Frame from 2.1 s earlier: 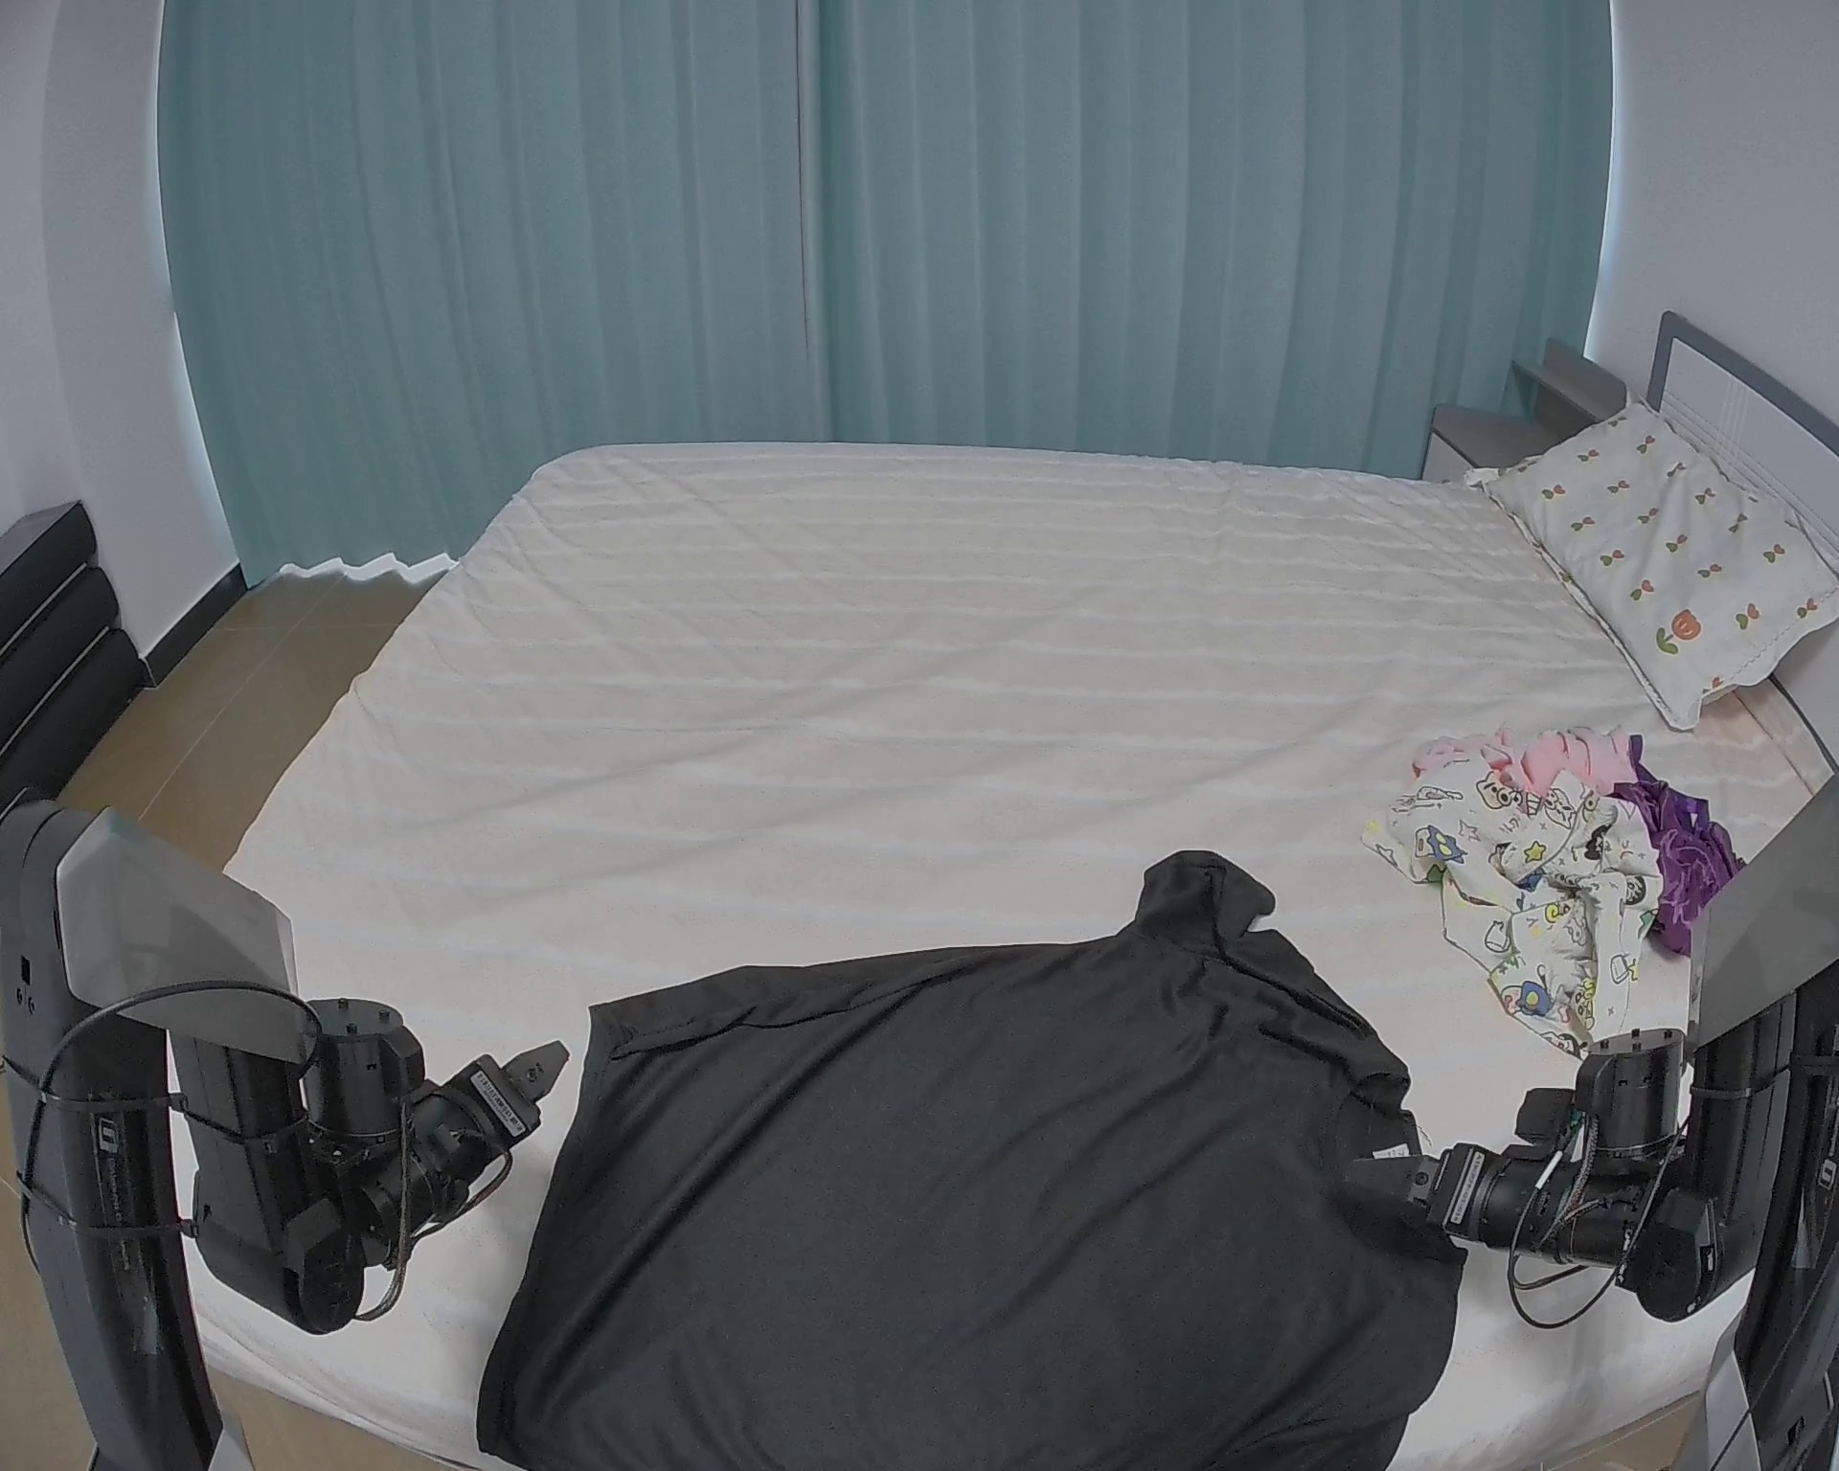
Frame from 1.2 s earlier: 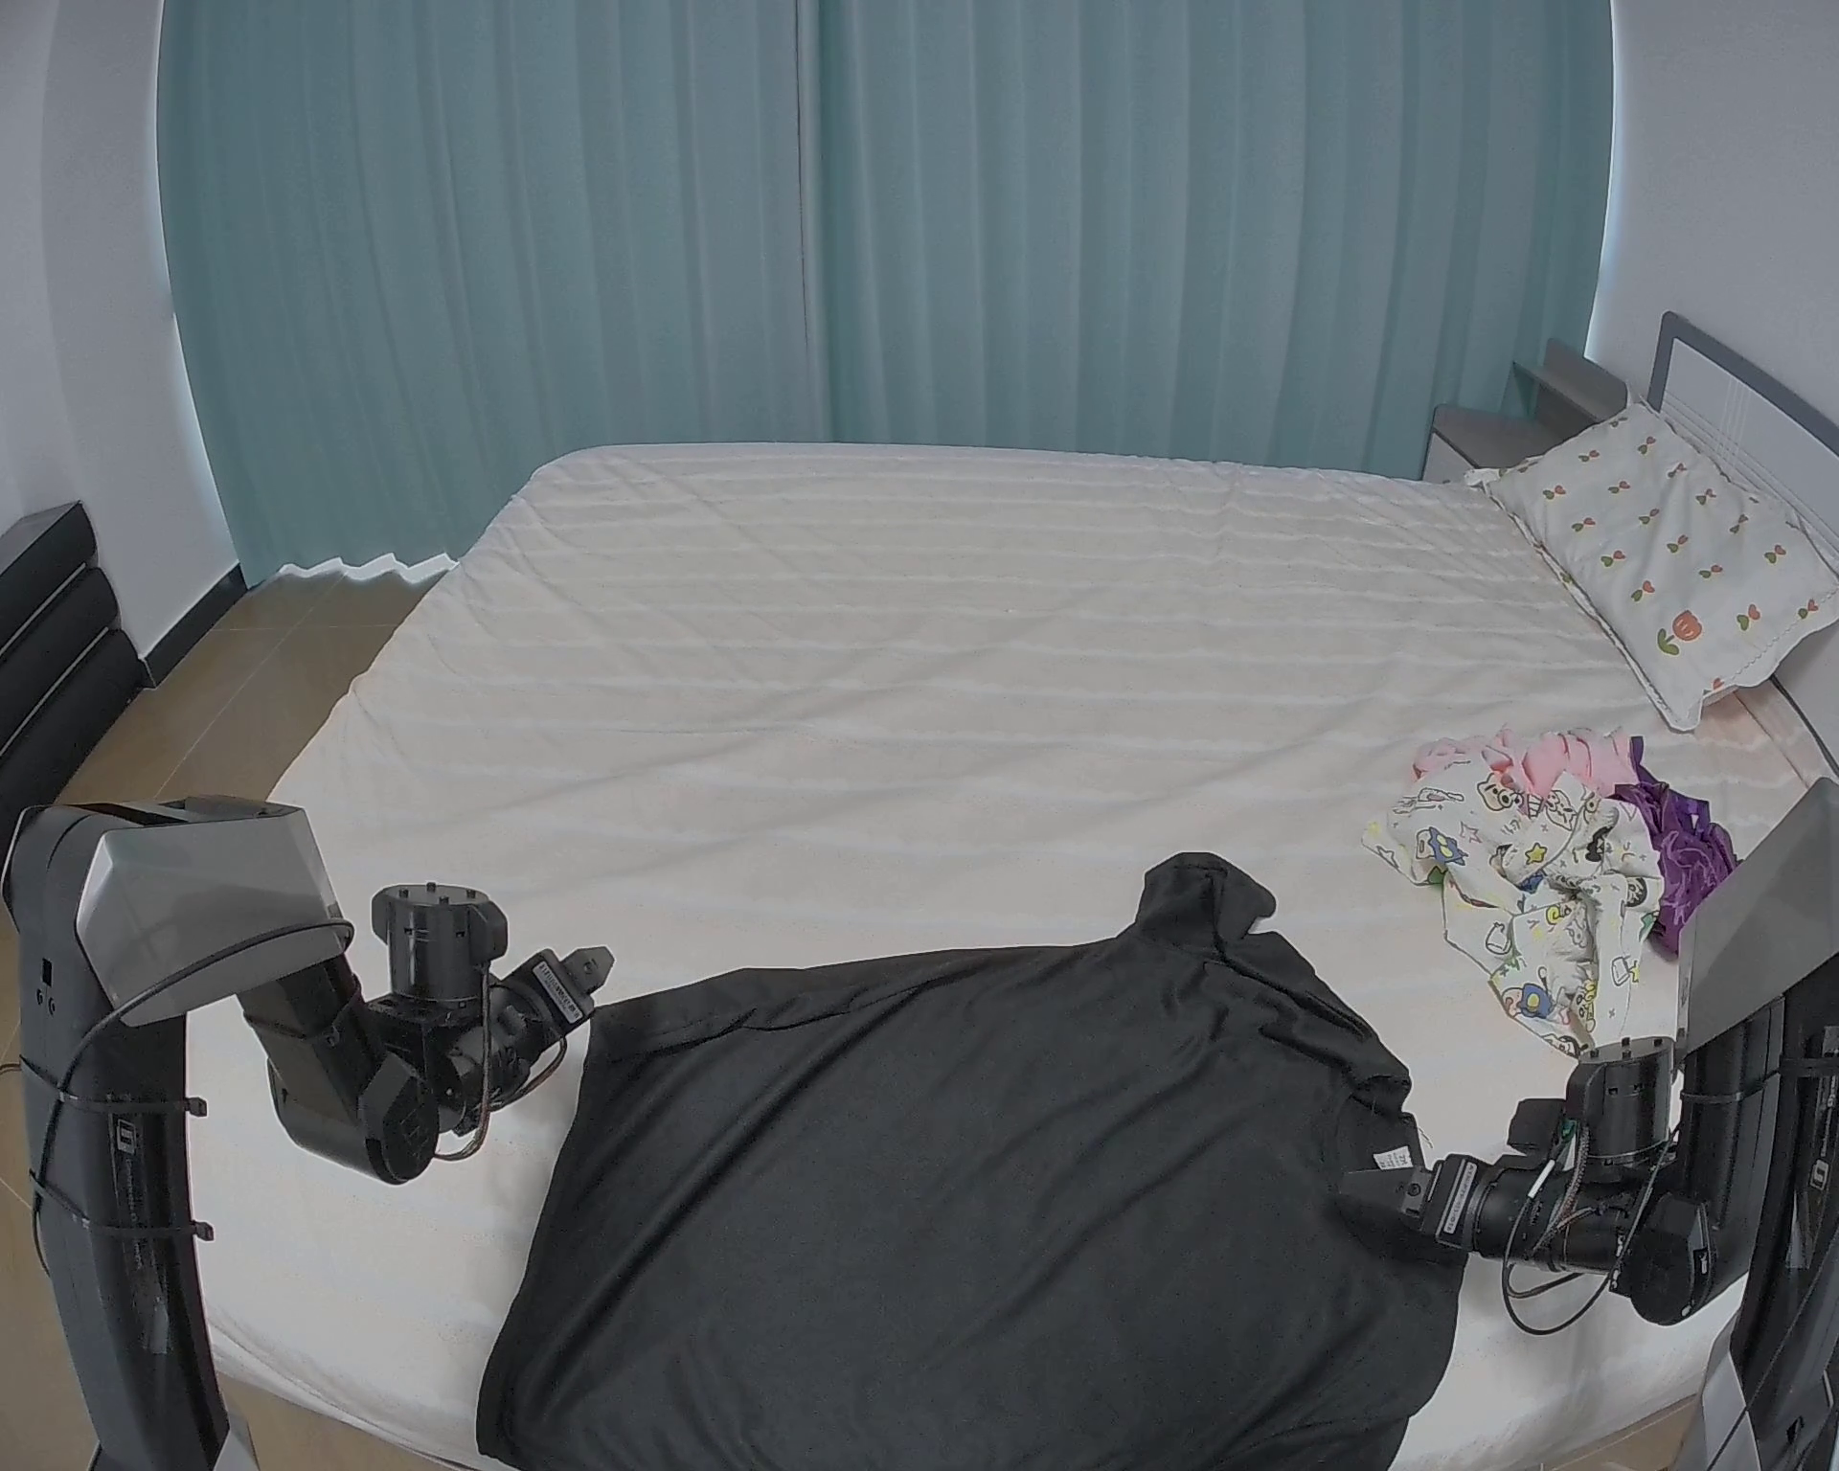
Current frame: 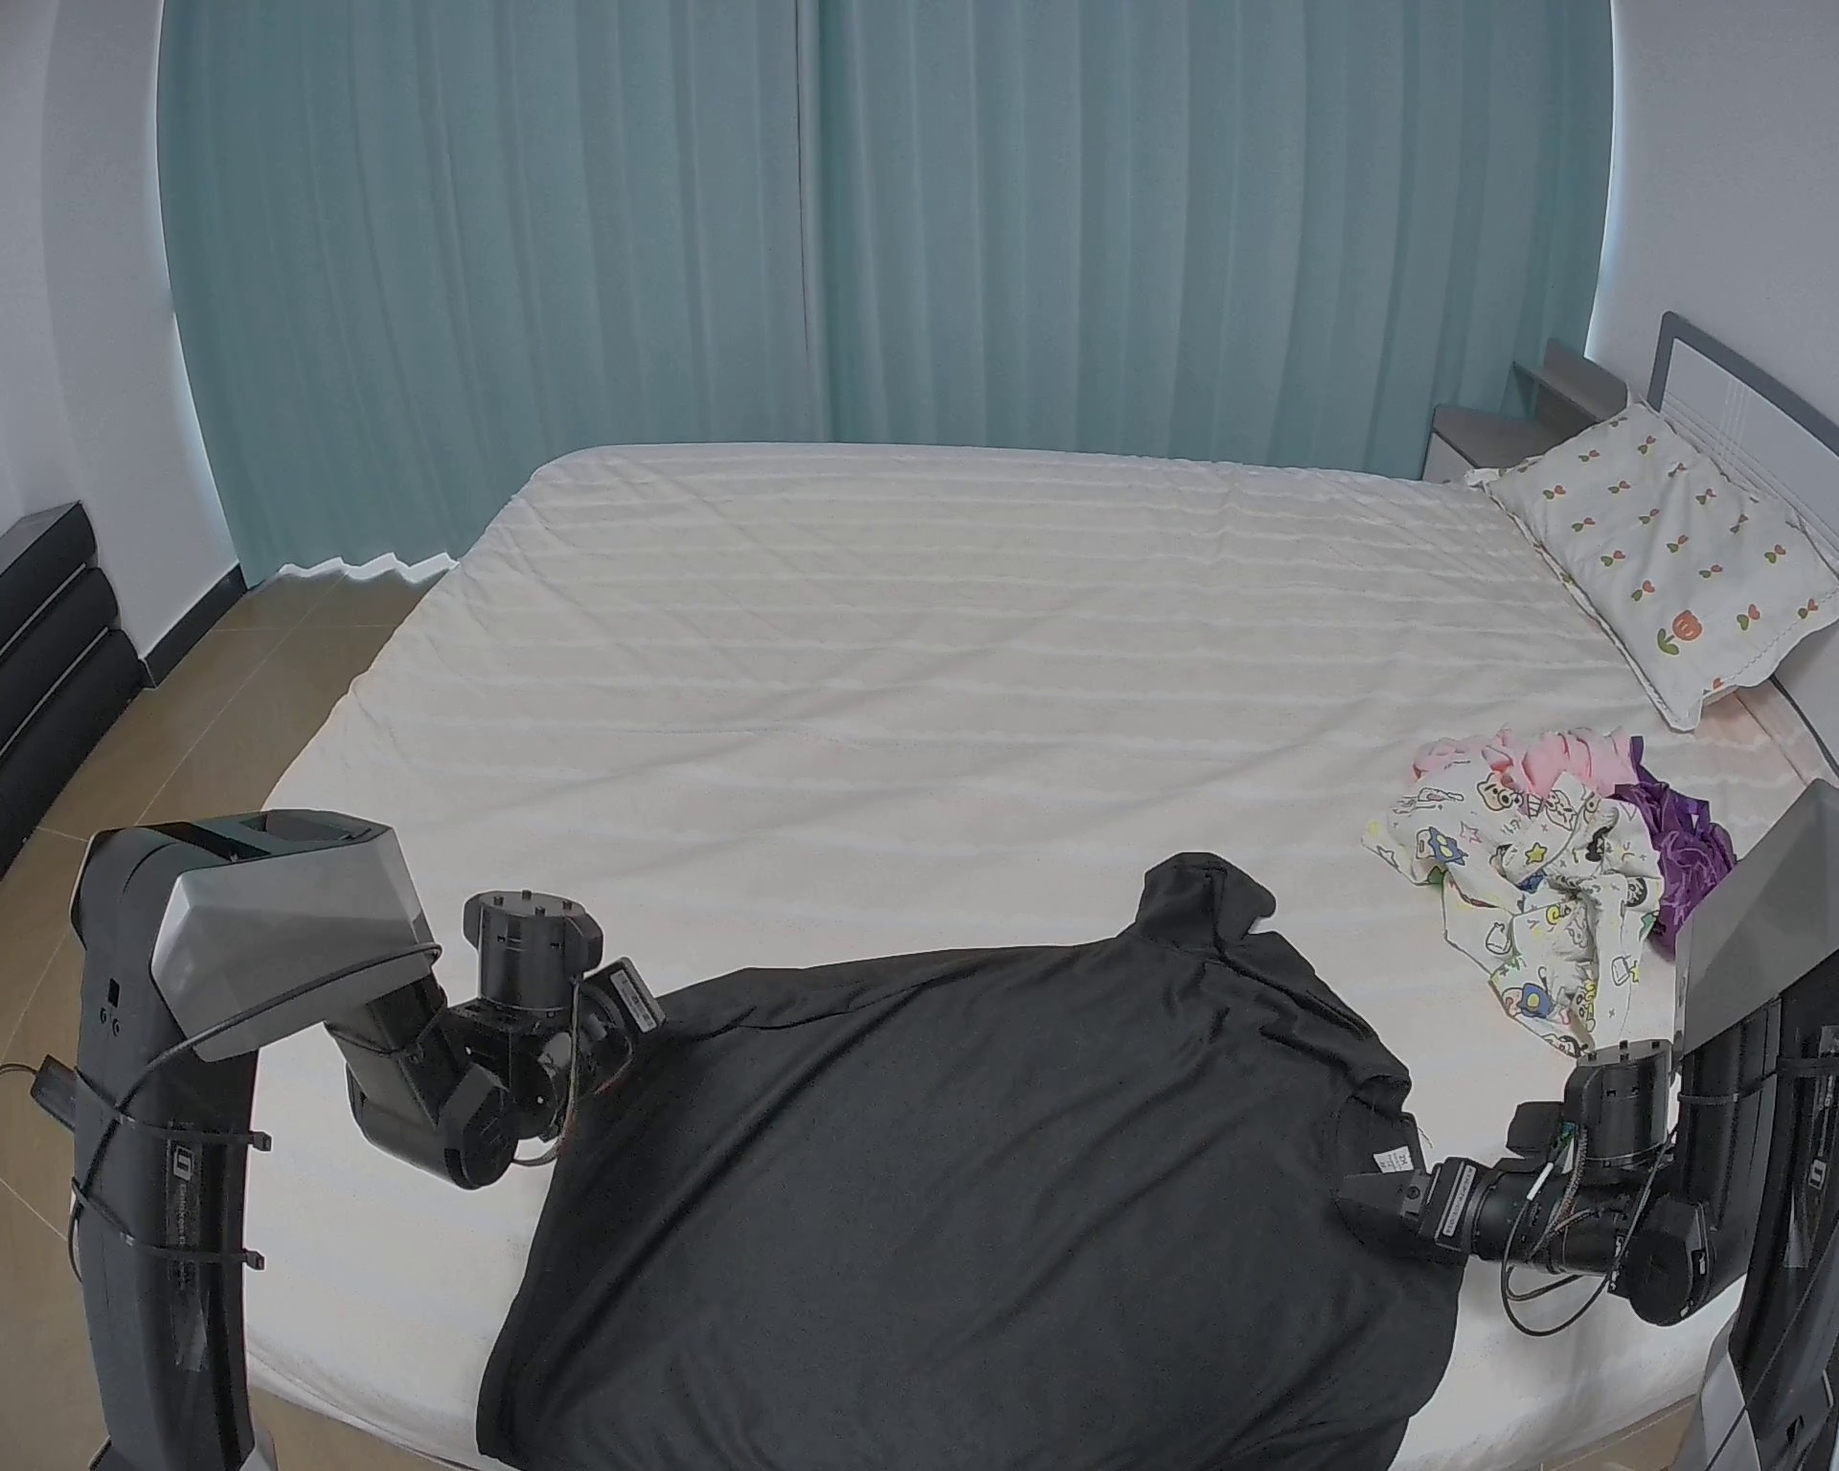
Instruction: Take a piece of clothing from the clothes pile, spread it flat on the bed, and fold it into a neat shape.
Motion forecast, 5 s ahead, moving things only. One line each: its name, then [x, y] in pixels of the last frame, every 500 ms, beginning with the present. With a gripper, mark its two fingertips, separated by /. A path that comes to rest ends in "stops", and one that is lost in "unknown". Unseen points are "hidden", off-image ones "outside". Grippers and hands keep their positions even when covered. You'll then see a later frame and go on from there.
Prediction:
robot's left gripper: [609, 995]/[614, 992] [566, 896]/[572, 892] [559, 1008]/[655, 951] [586, 1039]/[693, 999] [623, 1004]/[629, 1002] [559, 897]/[564, 894] [566, 896]/[583, 885] [511, 915]/[595, 850] [502, 1023]/[573, 935] [513, 1076]/[582, 985] [514, 1082]/[584, 991]
robot's right gripper: [1348, 1187]/[1428, 1215] [1348, 1186]/[1428, 1215] [1348, 1187]/[1428, 1216] [1347, 1188]/[1427, 1217] [1345, 1188]/[1426, 1216] [1346, 1187]/[1427, 1215] [1354, 1153]/[1432, 1184] [1320, 944]/[1396, 988] [1237, 881]/[1335, 909] [1197, 946]/[1302, 945] [1258, 912]/[1359, 918]

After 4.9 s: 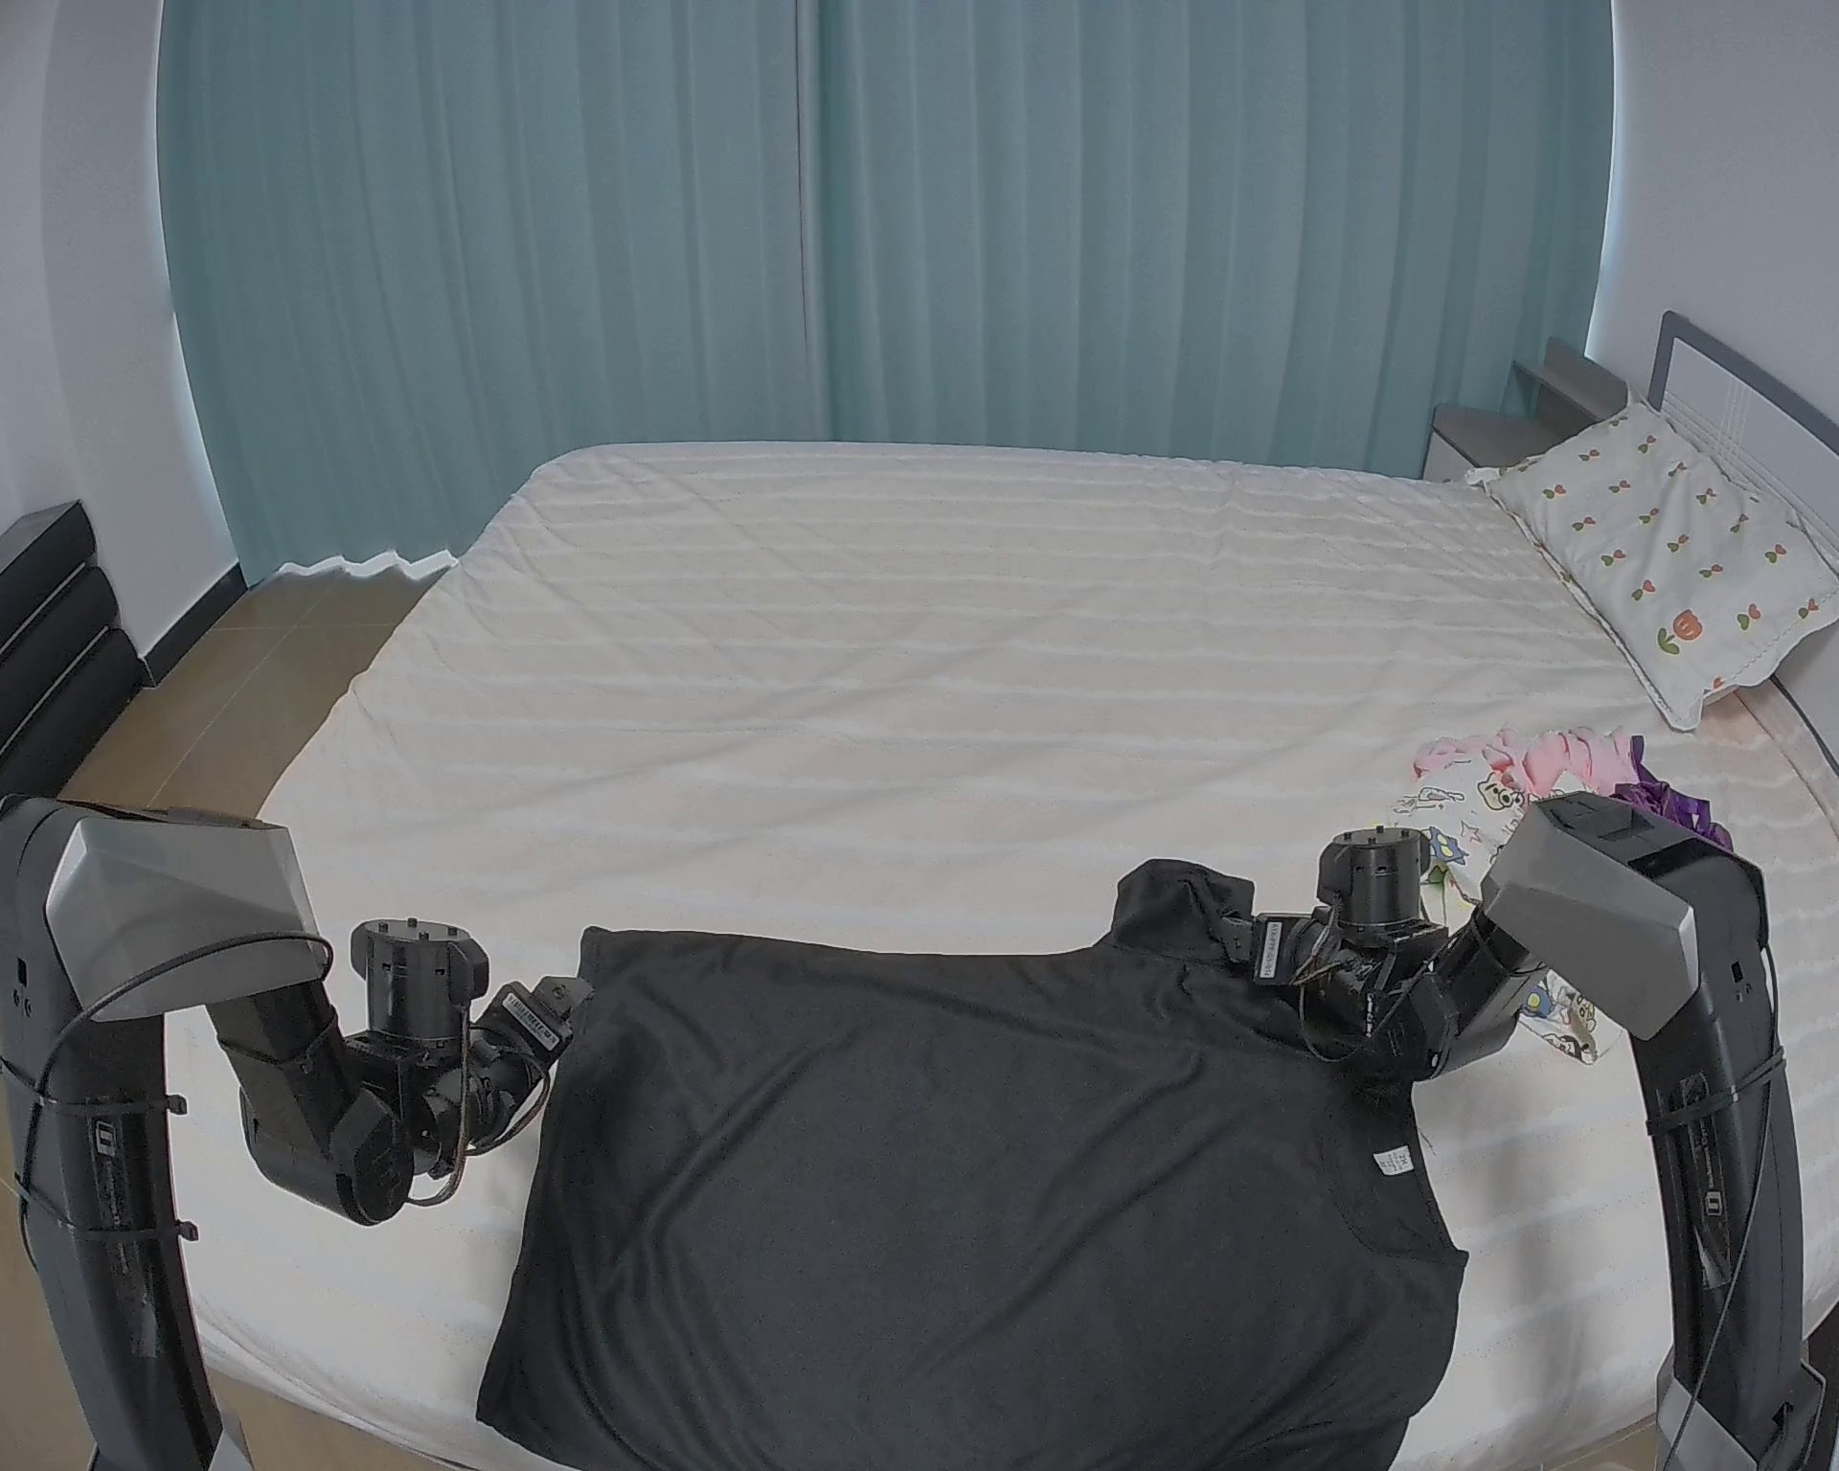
black T-shirt: [980, 1215] [982, 1213] [983, 1212] [983, 1212] [983, 1212] [984, 1207] [985, 1201] [983, 1207] [983, 1184] [983, 1161] [979, 1093]
robot's left gripper: [514, 1081]/[584, 991] [514, 1083]/[584, 993] [515, 1033]/[583, 943] [522, 971]/[602, 900] [563, 966]/[631, 913] [584, 937]/[588, 934] [567, 929]/[572, 926] [536, 952]/[606, 901] [477, 973]/[557, 903] [442, 1097]/[519, 1018] [468, 1237]/[555, 1166]
robot's right gripper: [1236, 921]/[1339, 924] [1312, 872]/[1403, 900] [1250, 859]/[1333, 904] [1239, 883]/[1322, 926] [1236, 893]/[1318, 936] [1275, 894]/[1280, 897] [1286, 818]/[1290, 821] [1249, 825]/[1323, 876] [1298, 858]/[1374, 914] [1370, 931]/[1436, 1004] [1396, 1003]/[1451, 1086]

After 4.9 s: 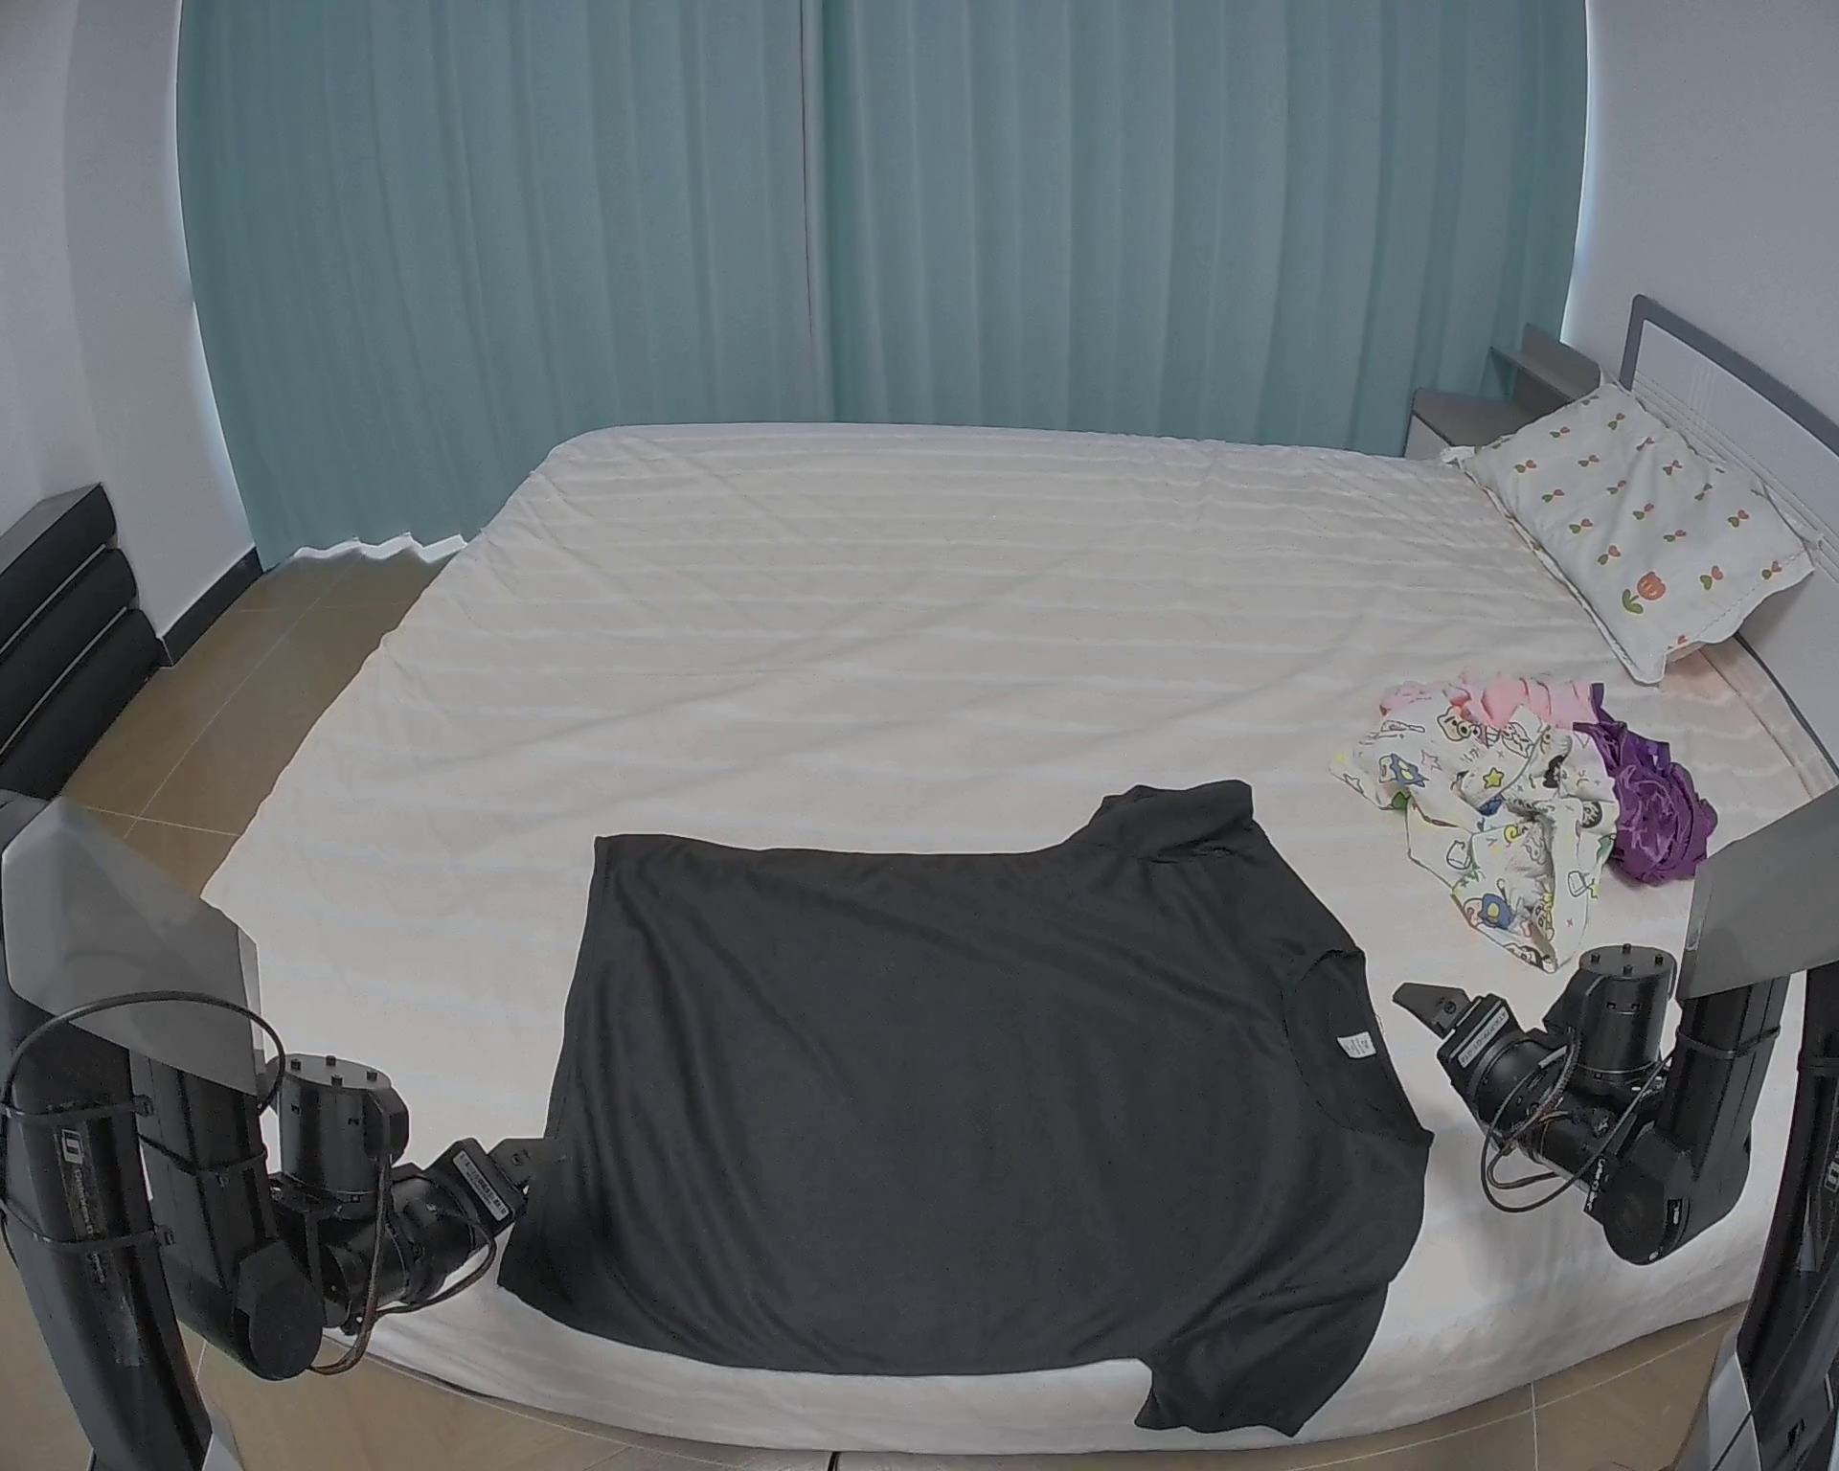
black T-shirt: [980, 1109] [977, 1056] [977, 1049] [976, 1049] [974, 1049] [975, 1039] [976, 1023] [972, 1016] stops
robot's left gripper: [465, 1221]/[550, 1148] [476, 1227]/[563, 1159] [501, 1223]/[593, 1159] [540, 1203]/[545, 1199] [530, 1192]/[534, 1187] stops
robot's right gripper: [1404, 990]/[1457, 1075] [1384, 1018]/[1440, 1101] [1382, 1021]/[1438, 1104] [1364, 1068]/[1434, 1133] [1332, 1131]/[1412, 1172] [1350, 1095]/[1363, 1102] [1366, 988]/[1370, 991] [1315, 943]/[1374, 980] [1364, 1015]/[1433, 1062] [1356, 1204]/[1437, 1227] [1326, 1257]/[1417, 1271]

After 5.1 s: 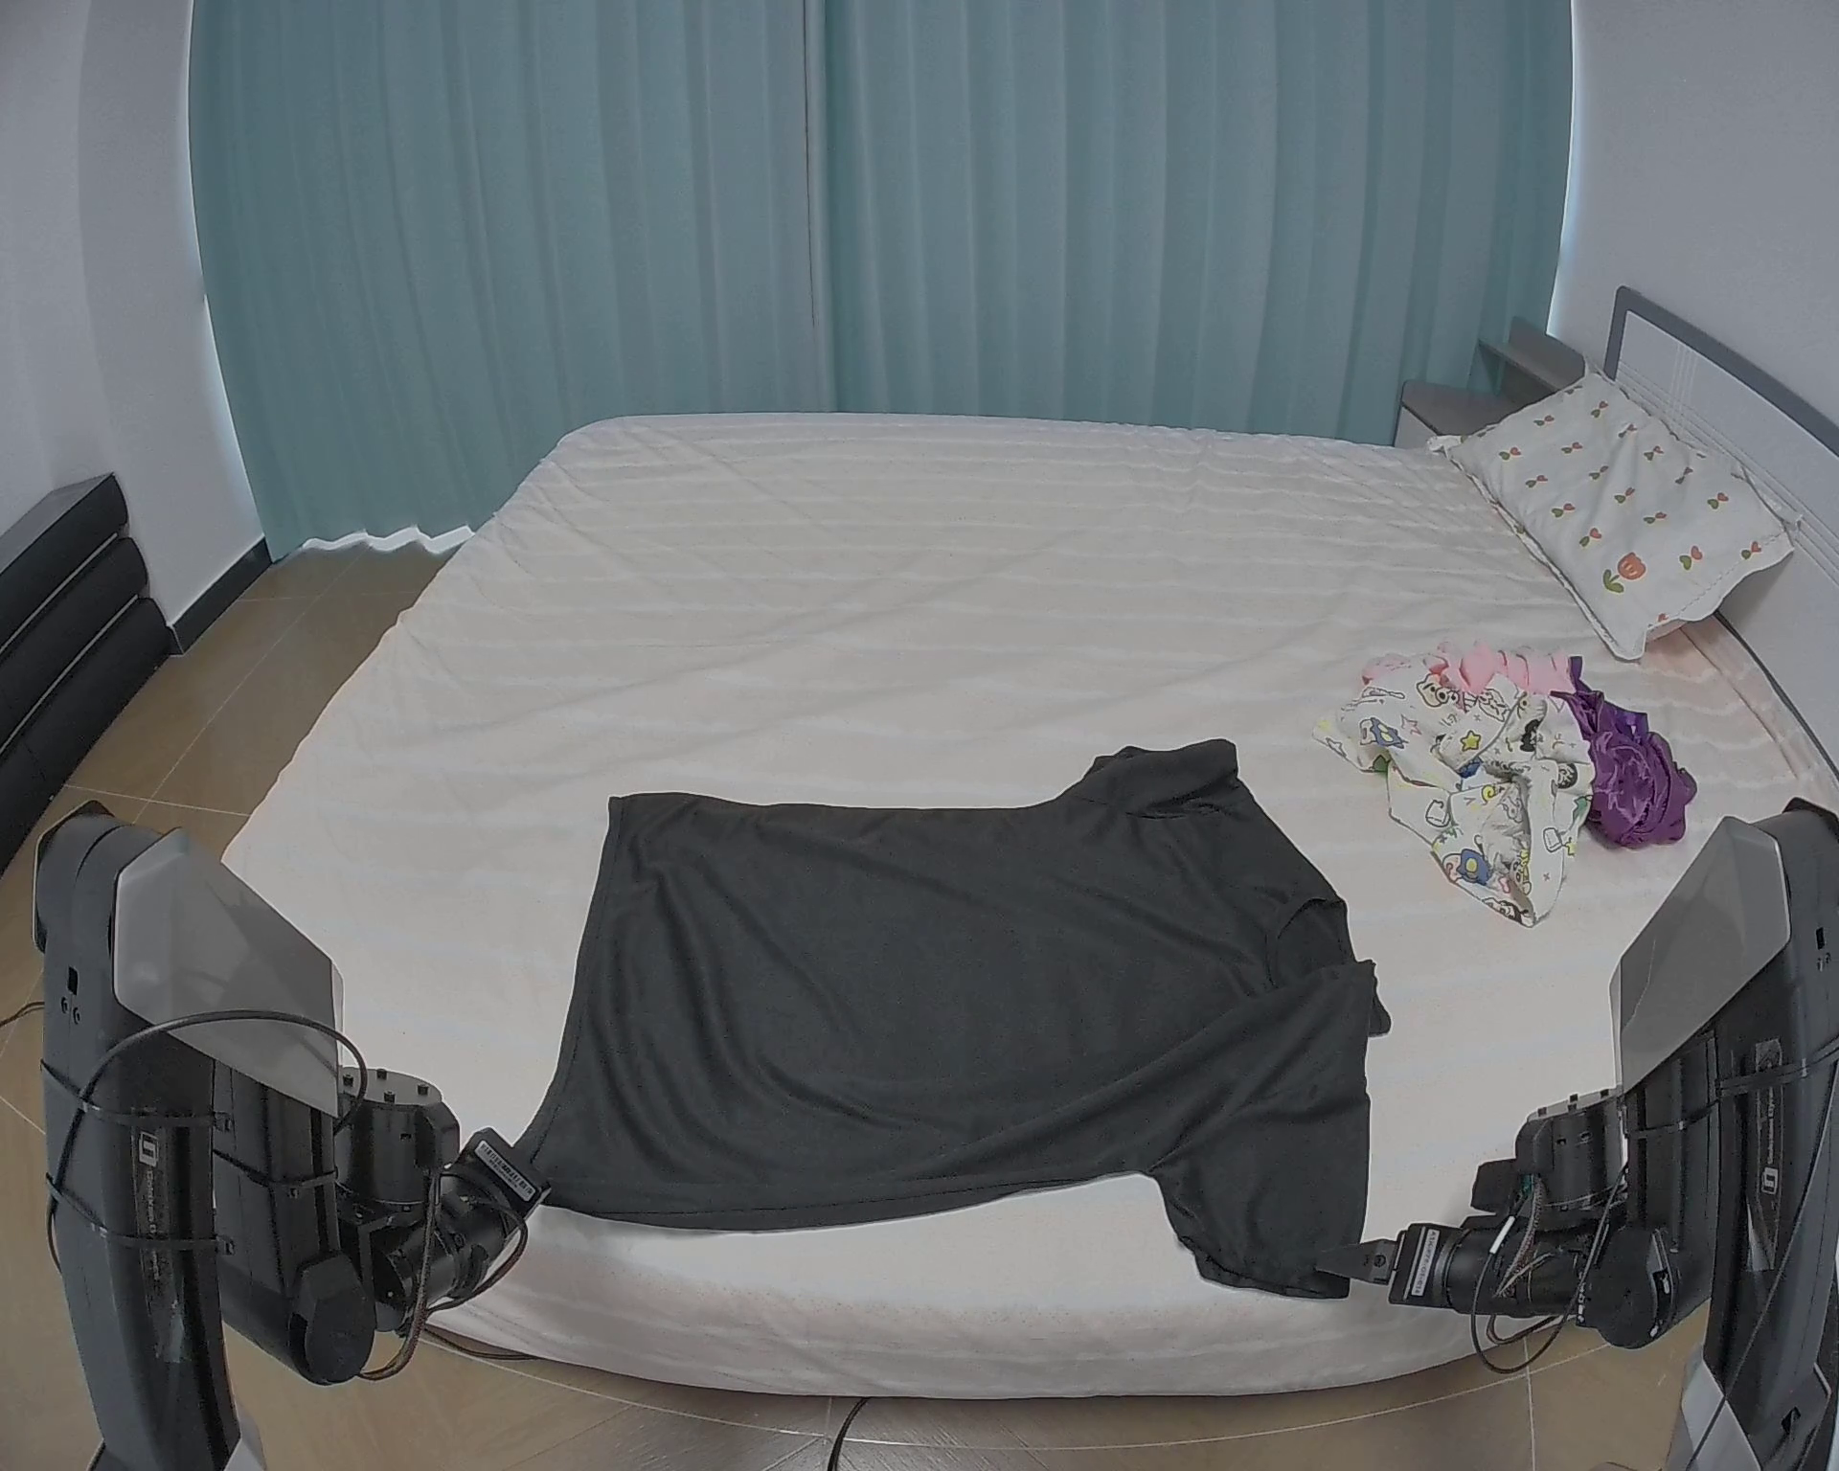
black T-shirt: [968, 1008] [968, 1008] [968, 1007] [967, 1003] [966, 999] [957, 1000] [974, 1031] [986, 1075] [984, 1055] [982, 1035] [979, 1013]
robot's left gripper: [526, 1182]/[530, 1177] [526, 1182]/[530, 1176] [526, 1181]/[531, 1176] [525, 1180]/[529, 1175] [517, 1175]/[521, 1169] [490, 1137]/[495, 1132] [494, 1218]/[501, 1215] [485, 1293]/[492, 1291] [481, 1268]/[488, 1267] [487, 1154]/[493, 1151] [509, 1080]/[515, 1077]
robot's right gripper: [1325, 1259]/[1415, 1274] [1287, 1257]/[1377, 1277] [1267, 1254]/[1359, 1272] [1318, 1260]/[1323, 1261] [1372, 1230]/[1377, 1231] [1409, 1165]/[1413, 1167] [1444, 1231]/[1448, 1231] [1465, 1302]/[1470, 1301] [1472, 1272]/[1476, 1270] [1471, 1108]/[1475, 1108] [1453, 1010]/[1457, 1010]

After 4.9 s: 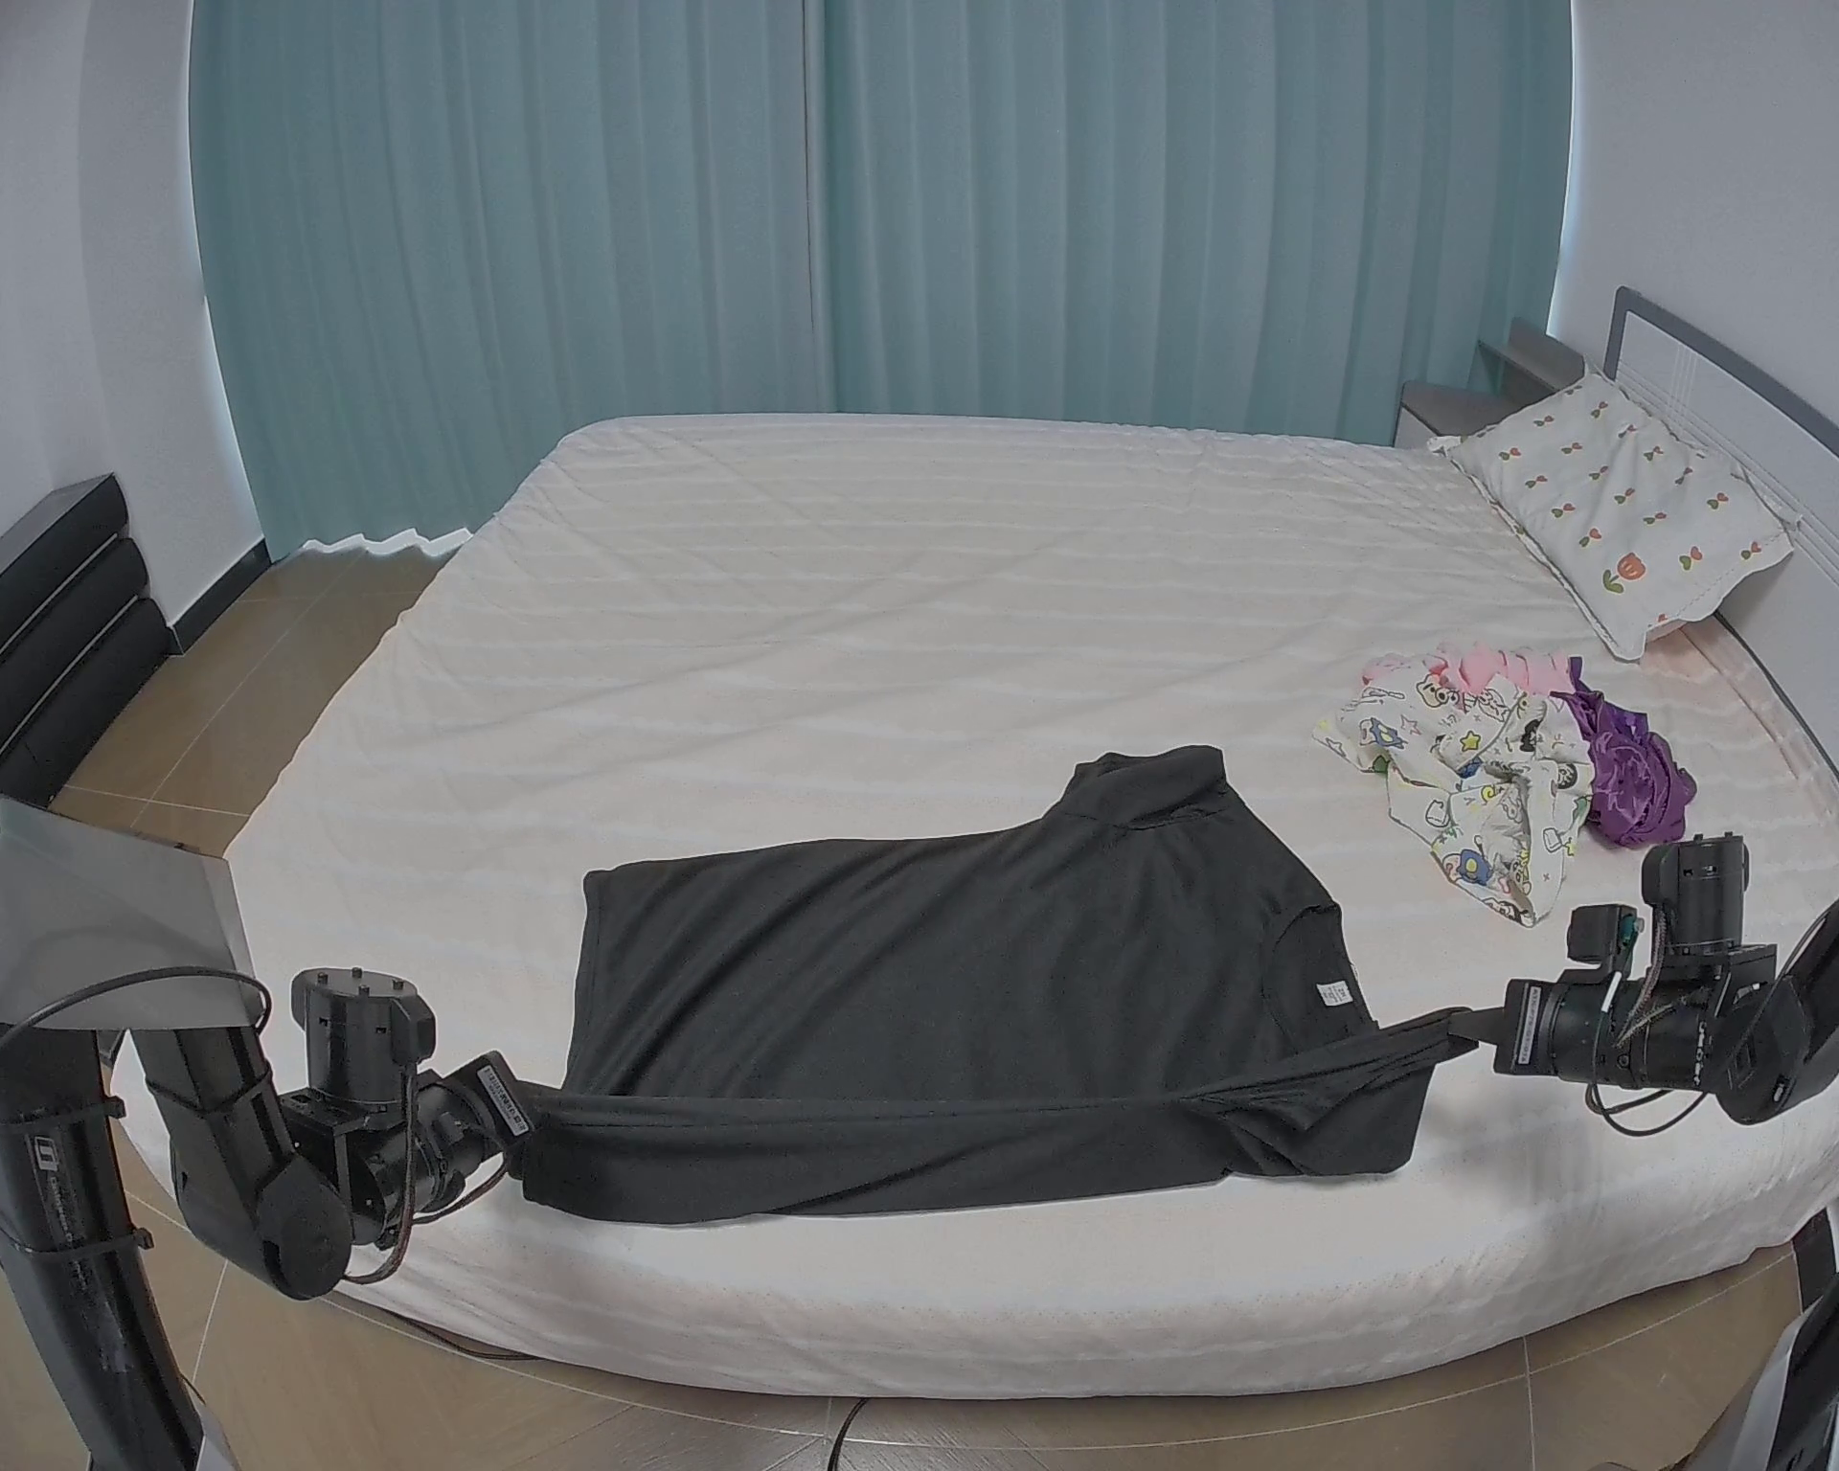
robot's left gripper: [501, 1094]/[507, 1090] [526, 1033]/[532, 1030] [553, 1021]/[559, 1018] [532, 1036]/[606, 985] [486, 1041]/[565, 964] [486, 1092]/[549, 995] [487, 1106]/[550, 1010] stops
robot's right gripper: [1457, 1021]/[1462, 1021] [1427, 982]/[1431, 983] [1381, 977]/[1386, 978] [1334, 985]/[1402, 1016] [1305, 950]/[1380, 1022] [1248, 962]/[1326, 1037] [1232, 990]/[1312, 1061] [1287, 1010]/[1292, 1014] [1299, 982]/[1304, 986] [1314, 1000]/[1319, 1004] [1289, 1064]/[1350, 1109]

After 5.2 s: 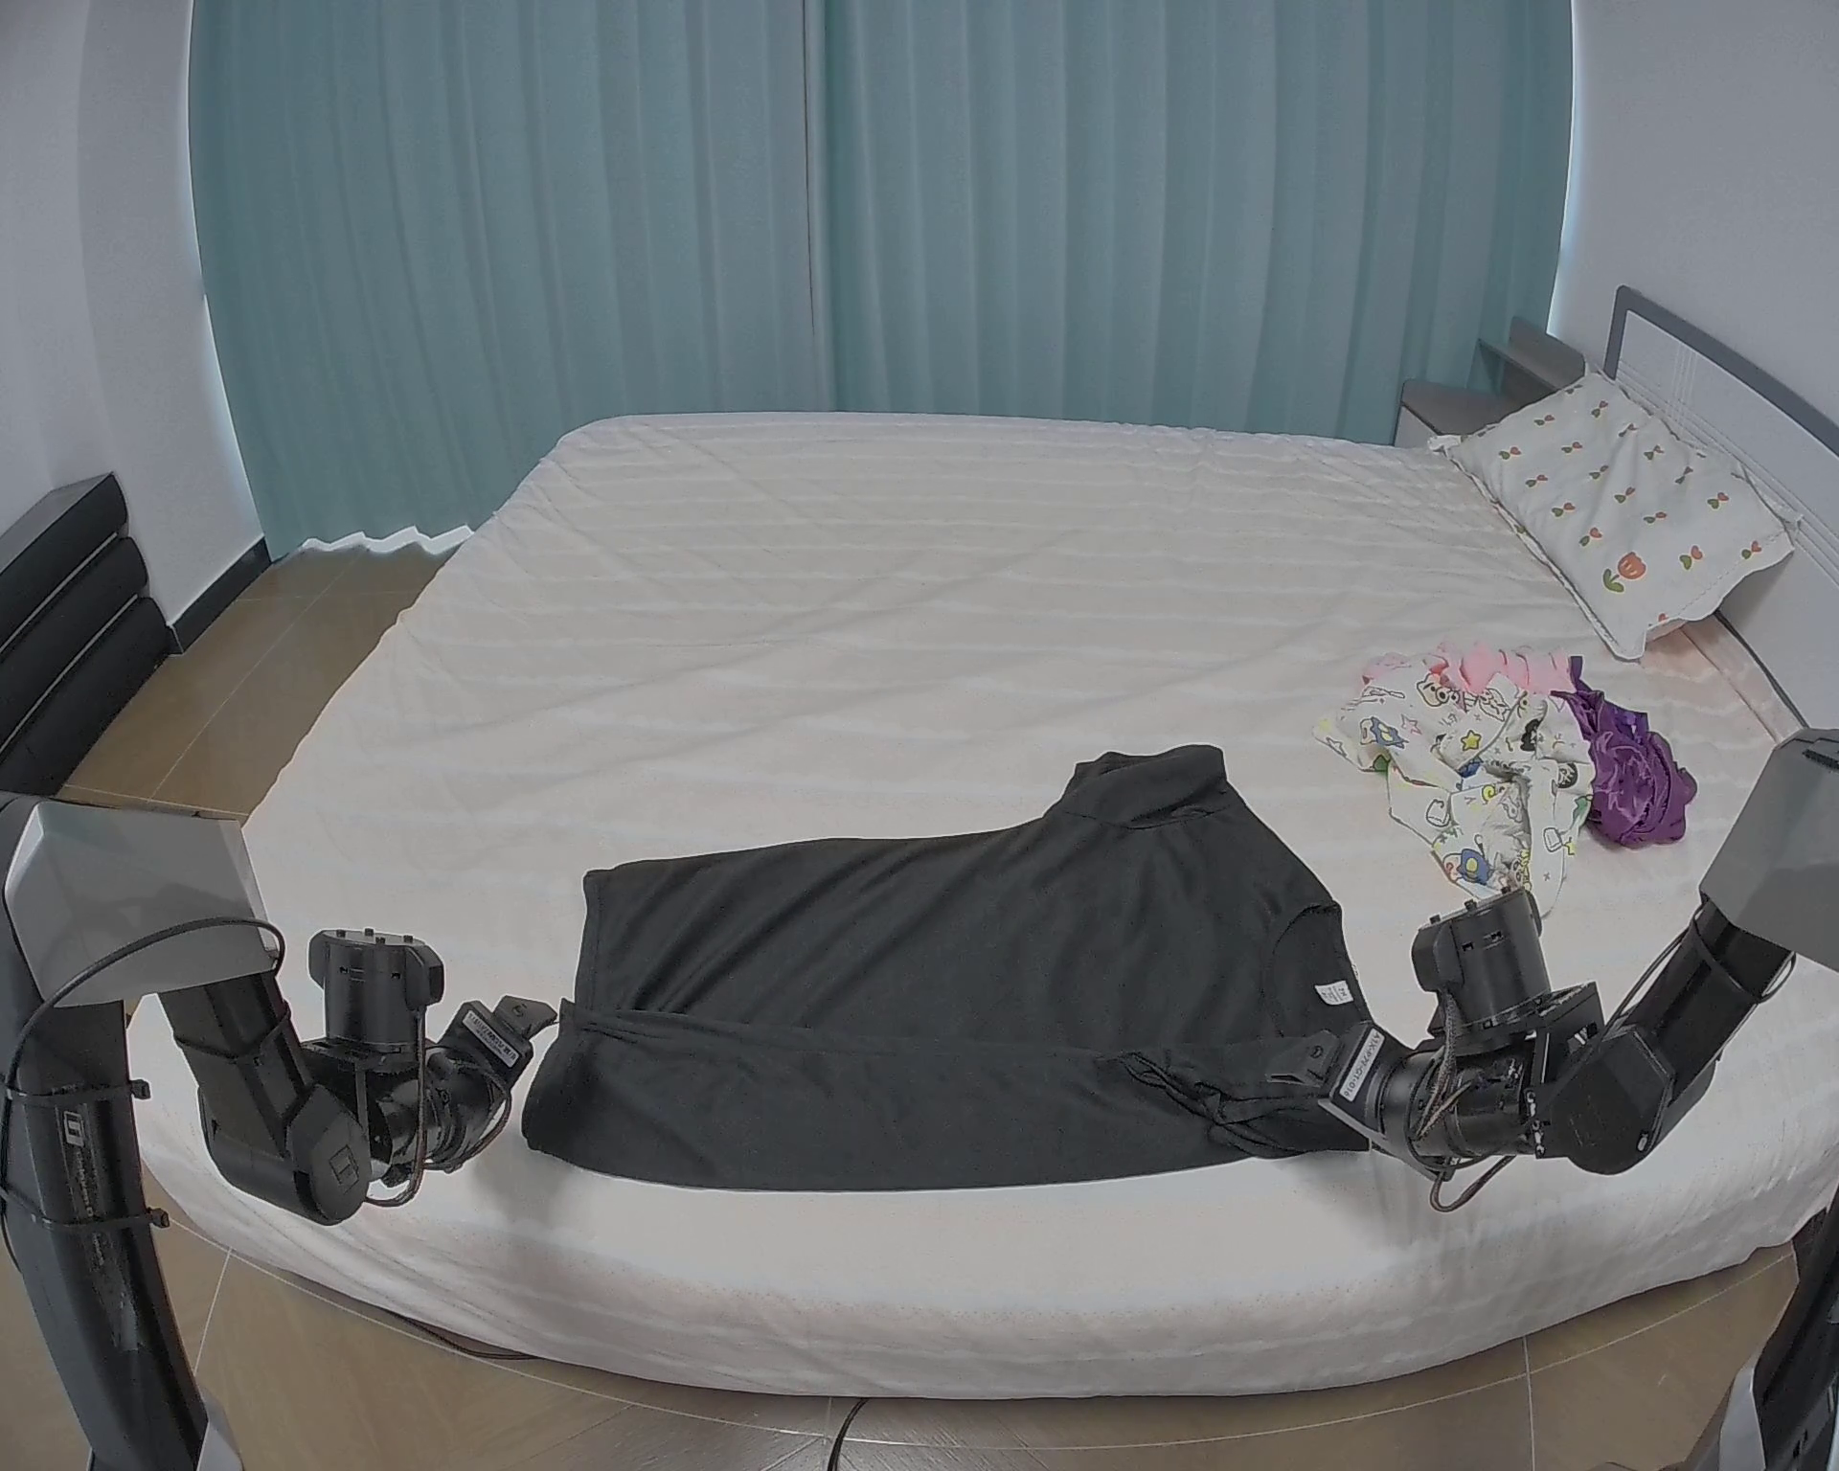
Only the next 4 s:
robot's right gripper: [1277, 1068]/[1376, 1137] [1295, 998]/[1384, 1073] [1280, 1001]/[1369, 1072] [1313, 1045]/[1324, 1053] [1340, 1033]/[1345, 1037] [1367, 1067]/[1372, 1070] [1370, 1110]/[1395, 1123] [1311, 1042]/[1408, 1100] [1278, 1018]/[1364, 1077]

